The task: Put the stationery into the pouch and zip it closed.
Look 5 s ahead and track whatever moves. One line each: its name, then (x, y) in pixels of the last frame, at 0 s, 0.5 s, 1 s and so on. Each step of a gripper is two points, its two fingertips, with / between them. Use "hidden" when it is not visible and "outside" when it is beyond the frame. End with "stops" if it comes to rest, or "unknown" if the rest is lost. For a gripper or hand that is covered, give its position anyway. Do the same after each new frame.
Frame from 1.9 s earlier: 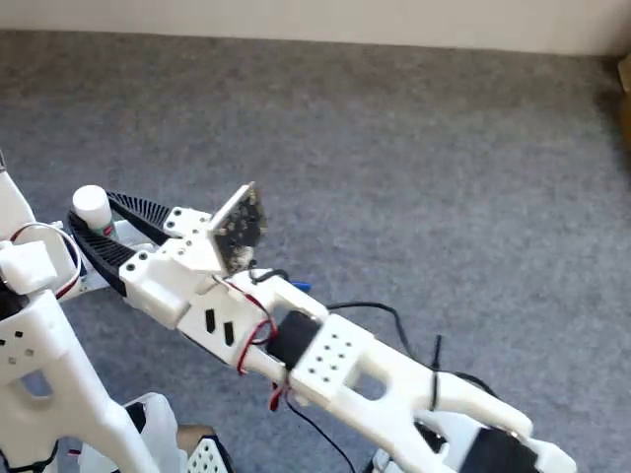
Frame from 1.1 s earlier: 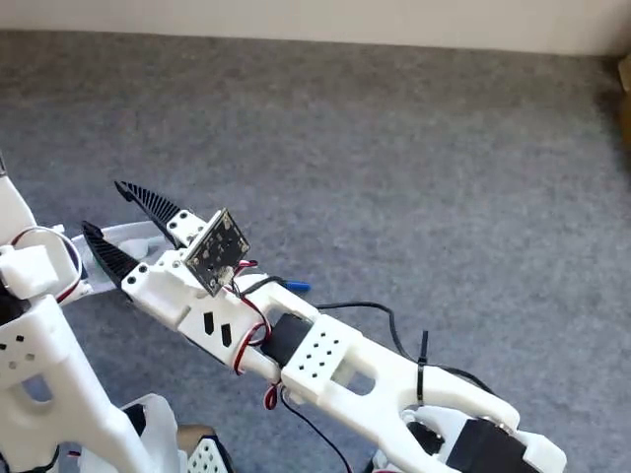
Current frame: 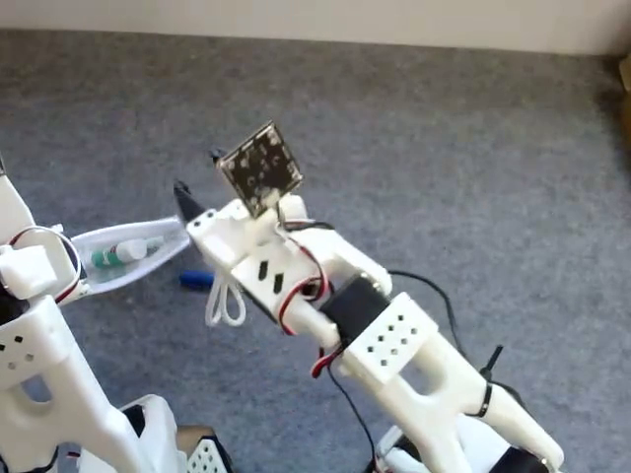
translucent zipper pouch: (130, 252) (130, 252) (91, 239) (43, 257) (24, 264) (24, 264) (24, 264) (47, 256) (112, 247) (157, 251) (153, 254)
green and white glue stick: (119, 253) (119, 253) (97, 245) (46, 269) (26, 278) (26, 279) (26, 279) (46, 271) (105, 255) (147, 249) (145, 254)
blue and black marker: (246, 283) (246, 283) (246, 283) hidden (246, 283) (246, 283) hidden (296, 285) (316, 253) (321, 223) (319, 206)
coiled white cable: (225, 279) (225, 279) (192, 254) (148, 258) (130, 260) (130, 260) (130, 260) (159, 257) (226, 267) (262, 290) (256, 291)
left gripper: (59, 250)/(67, 252) (59, 250)/(67, 252) (20, 259)/(28, 261) outside outside outside outside outside (51, 253)/(59, 255) (98, 245)/(106, 247) (97, 248)/(105, 249)
right gripper: (177, 181)/(214, 152) (248, 233)/(283, 205) (246, 288)/(276, 260) (234, 300)/(259, 269) (225, 302)/(246, 270) (226, 295)/(242, 272) (246, 289)/(256, 277) (278, 266)/(288, 260) (301, 228)/(311, 224) (312, 192)/(324, 189) (315, 172)/(329, 170)

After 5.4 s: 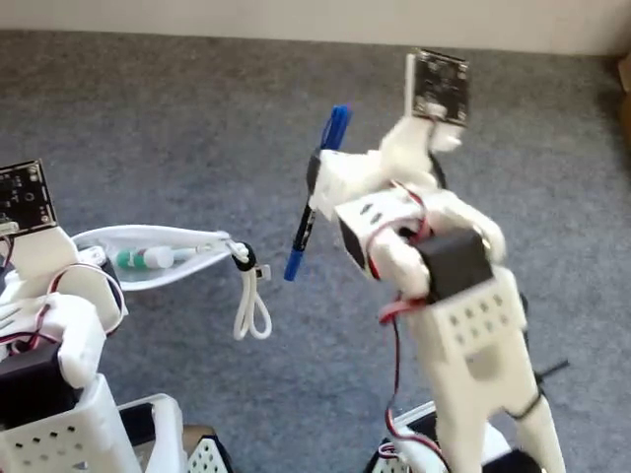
blue and black marker: (317, 192) (345, 174) (246, 211) (191, 242) (158, 235) (168, 255) (157, 264) (157, 264) (157, 265) (153, 263) (149, 261)
right gripper: (317, 156)/(332, 155) (352, 138)/(372, 141) (240, 195)/(266, 187) (178, 239)/(204, 221) (144, 230)/(172, 213) (151, 231)/(183, 188) (159, 236)/(193, 193) (156, 237)/(190, 199) (138, 262)/(170, 225) (143, 254)/(163, 231) (160, 227)/(167, 223)

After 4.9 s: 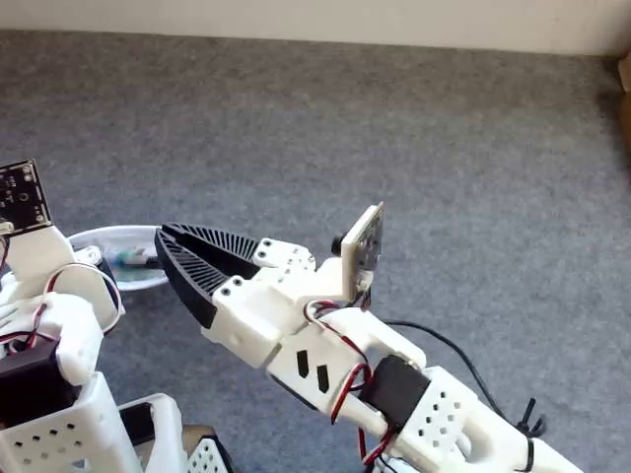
coiled white cable: hidden hidden (248, 290) (248, 290) (248, 290) (248, 290) (248, 290) (248, 290) (248, 290) (248, 290) (224, 307)
right gripper: (158, 230)/(165, 226) (170, 217)/(176, 213) (181, 204)/(187, 201) (199, 206)/(205, 204) (219, 217)/(225, 215) (239, 243)/(245, 239) (239, 270)/(256, 255) (226, 286)/(264, 249) (220, 277)/(257, 241) (215, 268)/(249, 234) (215, 263)/(236, 242)

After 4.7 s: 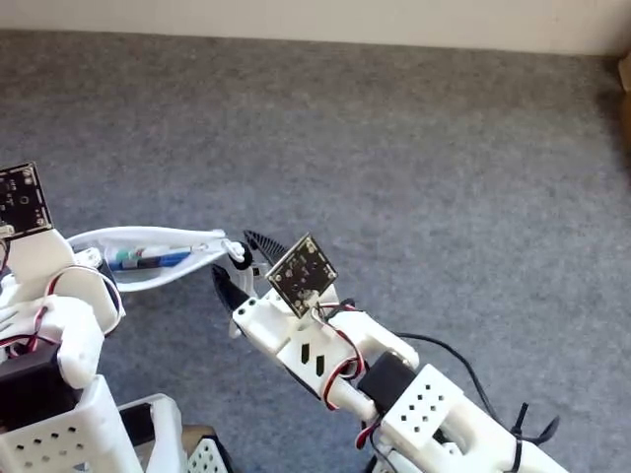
translucent zipper pouch: (148, 257) (149, 259) (159, 265) (177, 260) (199, 242) (222, 224) (267, 225) (309, 227) (313, 214) (317, 204) (317, 204)
green and white glue stick: (141, 256) (141, 257) (143, 258) (157, 247) (183, 223) (210, 198) (252, 202) (290, 209) (295, 200) (300, 193) (300, 193)
blue and black marker: (149, 262) (150, 263) (156, 267) (171, 263) (195, 252) (220, 241) (271, 226) (318, 211) (323, 202) (327, 194) (327, 194)
coiled white cable: (248, 290) (215, 317) (239, 336) (261, 353) (267, 359) (272, 364) (272, 366) (274, 363) (295, 344) (312, 329) (315, 326)
left gripper: (93, 250)/(101, 252) (93, 250)/(101, 252) (101, 250)/(109, 252) (124, 237)/(139, 241) (156, 210)/(187, 220) (187, 183)/(236, 199) (212, 180)/(265, 202) (234, 189)/(284, 215) (245, 220)/(282, 251) (263, 244)/(288, 281) (292, 240)/(318, 283)
right gripper: (213, 265)/(245, 232) (217, 265)/(233, 249) (230, 290)/(246, 273) (247, 307)/(262, 290) (251, 312)/(267, 295) (255, 316)/(272, 300) (256, 317)/(273, 302) (261, 313)/(279, 298) (292, 291)/(310, 278) (317, 273)/(334, 262) (318, 272)/(336, 261)

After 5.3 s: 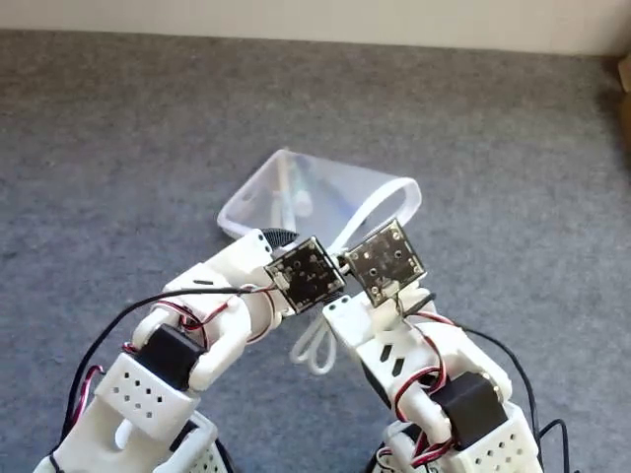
blue and black marker: (327, 194) (327, 194) (327, 186) stops
coiled white cable: (319, 321) (324, 321) (332, 302) (345, 292) (386, 323) (365, 321) (357, 321) (355, 320) (360, 305) (363, 292) (357, 288)
left gripper: (299, 235)/(327, 278) (305, 236)/(317, 247) (310, 229)/(319, 241) (314, 225)/(320, 236) (312, 230)/(317, 238) stops
right gripper: (320, 270)/(338, 259) (322, 269)/(341, 258) (333, 247)/(354, 237) (350, 222)/(371, 214) (389, 188)/(400, 187) (386, 205)/(403, 201) (361, 284)/(396, 266) (323, 288)/(361, 267) (328, 256)/(344, 258) (338, 264)/(366, 255) (340, 260)/(358, 254)

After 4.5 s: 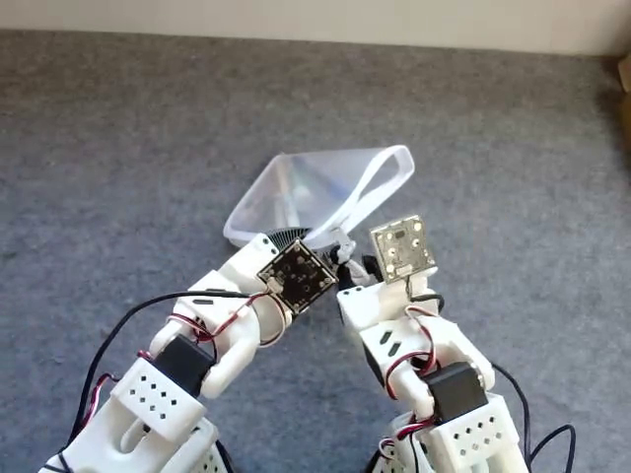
translucent zipper pouch: (314, 195) (314, 195) (314, 197) (315, 196) (315, 191) (315, 188) (315, 188) (316, 191) (315, 196) (313, 202) (308, 213)
green and white glue stick: (299, 184) (299, 186) (299, 188) (298, 188) (298, 185) (298, 184) (298, 184) (298, 185) (297, 186) (295, 187) (293, 197)
blue and black marker: (326, 181) (325, 183) (324, 185) (323, 186) (320, 185) (319, 184) (319, 184) (319, 187) (318, 191) (315, 194) (311, 203)
coiled white cable: (363, 292) (357, 288) (349, 283) (345, 279) (350, 279) (355, 280) (359, 282) (366, 289) (375, 295) (380, 298) (390, 289)
left gripper: (312, 231)/(317, 239) (312, 231)/(319, 241) (306, 230)/(321, 249) (301, 227)/(325, 254) (314, 222)/(325, 236) (318, 220)/(324, 230) (318, 220)/(324, 230) (320, 224)/(325, 233) (318, 231)/(324, 240) (311, 239)/(317, 247) (296, 252)/(301, 260)
right gripper: (338, 264)/(366, 255) (340, 260)/(358, 254) (344, 258)/(353, 254) (345, 268)/(362, 259) (339, 279)/(371, 262) (330, 268)/(368, 247) (326, 252)/(360, 230) (342, 250)/(365, 235) (357, 248)/(374, 240) (362, 244)/(381, 236) (375, 235)/(394, 228)

